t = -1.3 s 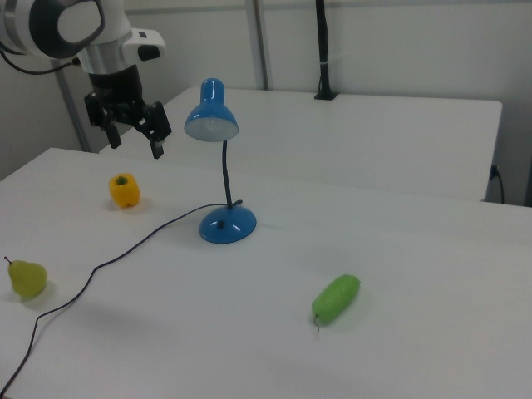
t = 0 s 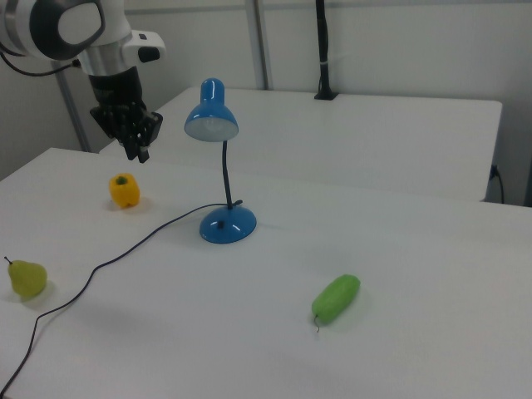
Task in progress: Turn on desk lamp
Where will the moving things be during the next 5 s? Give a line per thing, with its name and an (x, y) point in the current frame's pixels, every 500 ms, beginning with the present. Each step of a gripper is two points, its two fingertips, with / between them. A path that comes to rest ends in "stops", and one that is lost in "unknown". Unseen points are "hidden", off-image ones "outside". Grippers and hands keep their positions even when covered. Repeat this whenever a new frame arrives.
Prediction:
black two-finger gripper: (132, 159)/(143, 161) (135, 163)/(141, 164) (146, 174)/(150, 174) (164, 189)/(167, 188) (181, 204)/(185, 203) (201, 210)/(204, 209) (208, 214)/(211, 213) (213, 218)/(216, 217) (219, 222)/(222, 220) stops

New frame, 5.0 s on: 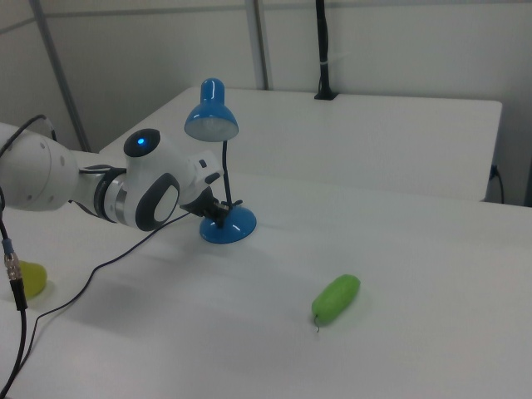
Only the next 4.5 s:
black two-finger gripper: (219, 226)/(223, 224) (219, 225)/(223, 224) (219, 224)/(222, 223) (219, 224)/(222, 222) (215, 225)/(219, 223) (206, 227)/(212, 226) (168, 232)/(182, 235) (137, 221)/(160, 227) (121, 183)/(151, 192) (108, 152)/(144, 164)

